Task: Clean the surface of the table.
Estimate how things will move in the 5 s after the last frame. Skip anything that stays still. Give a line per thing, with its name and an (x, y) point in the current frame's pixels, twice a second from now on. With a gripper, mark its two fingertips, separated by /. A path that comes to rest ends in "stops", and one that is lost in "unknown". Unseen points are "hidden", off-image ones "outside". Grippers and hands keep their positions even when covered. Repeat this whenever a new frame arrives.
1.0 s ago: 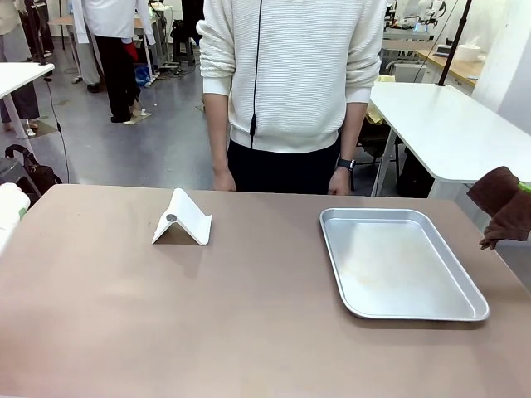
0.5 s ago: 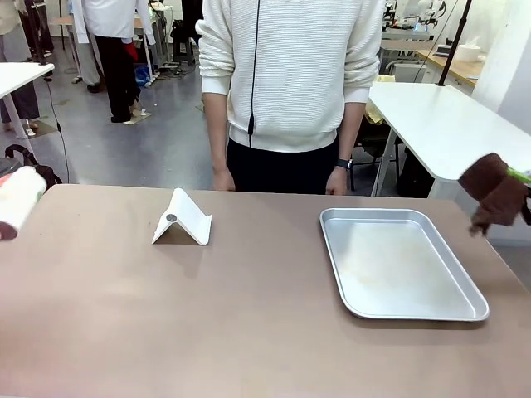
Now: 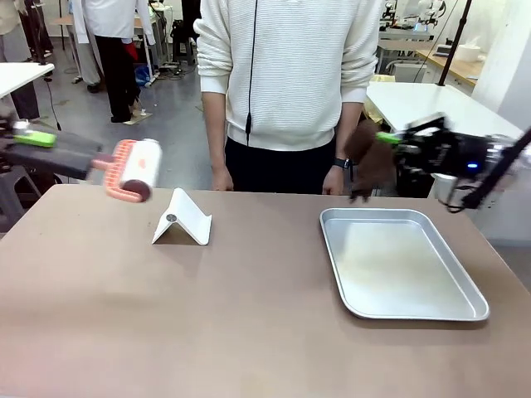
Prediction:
lint roller with black handle: (93, 163) (147, 177) (185, 186) (195, 186) (200, 188) (198, 189) (194, 195) (195, 196) (195, 199) (195, 203) (195, 204)
brown cloth: (371, 158) (315, 208) (283, 239) (286, 245) (287, 249) stops
robot's left gripper: (41, 143)/(43, 156) (142, 138)/(135, 147) (176, 161)/(166, 165) (188, 159)/(178, 163) (192, 163)/(183, 167) (190, 163)/(181, 167) (189, 172)/(180, 174) (191, 172)/(182, 175) (190, 177)/(181, 179) (189, 180)/(181, 183) (191, 182)/(182, 185)
robot's right gripper: (384, 141)/(386, 136) (296, 192)/(295, 188) (279, 227)/(277, 224) (288, 230)/(287, 227) (292, 240)/(290, 238) stops

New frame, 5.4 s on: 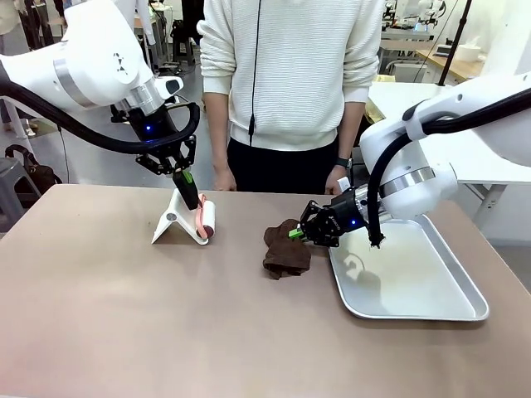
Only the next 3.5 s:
robot's left gripper: (194, 180)/(177, 185) (191, 180)/(169, 186) (186, 164)/(150, 176) (179, 165)/(142, 178) (177, 162)/(142, 179) (129, 165)/(109, 194) (42, 186)/(58, 224) (27, 188)/(52, 225)
robot's right gripper: (292, 240)/(290, 237) (292, 240)/(290, 237) (292, 240)/(290, 237) (301, 246)/(287, 226) (315, 223)/(300, 202) (394, 174)/(382, 135) (508, 178)/(521, 122) (494, 225)/(495, 178)

